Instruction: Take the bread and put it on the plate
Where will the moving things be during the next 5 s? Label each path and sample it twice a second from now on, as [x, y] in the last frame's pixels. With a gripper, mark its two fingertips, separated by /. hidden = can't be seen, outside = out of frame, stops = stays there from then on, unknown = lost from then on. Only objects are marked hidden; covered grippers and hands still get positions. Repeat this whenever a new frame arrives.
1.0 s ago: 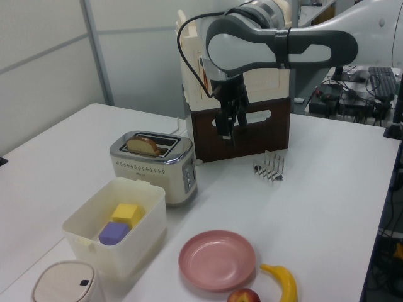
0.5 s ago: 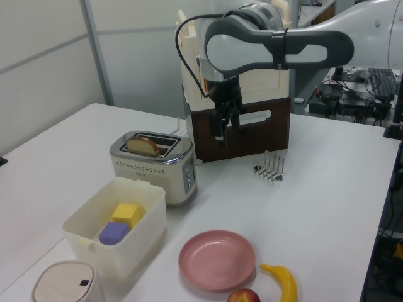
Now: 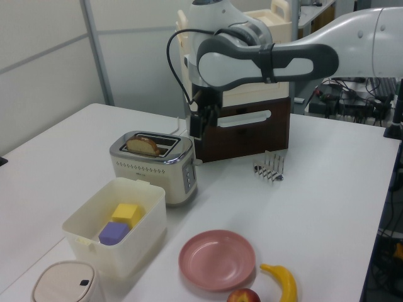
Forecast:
slice of bread: [145, 156] [145, 156] [145, 156] [145, 155] [143, 146] [137, 120] [136, 114] [152, 145] [186, 177] [208, 213] [221, 242]
gripper: [214, 126]/[201, 144] [187, 126]/[172, 144] [173, 136]/[155, 151] [163, 142]/[148, 154] [155, 143]/[153, 144] [148, 117]/[146, 118] [144, 93]/[141, 94] [156, 129]/[154, 130] [188, 157]/[186, 159] [205, 187]/[205, 189] [215, 213]/[215, 218]

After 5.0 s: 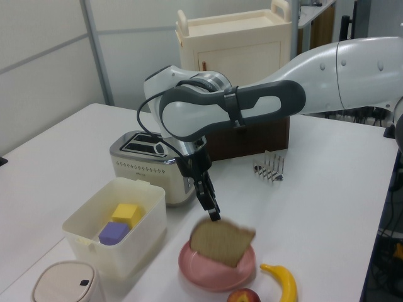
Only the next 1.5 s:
slice of bread: [221, 242] [217, 257] stops
gripper: [215, 213]/[215, 218] [223, 197]/[225, 216] [226, 166]/[222, 189] [219, 139]/[203, 158]

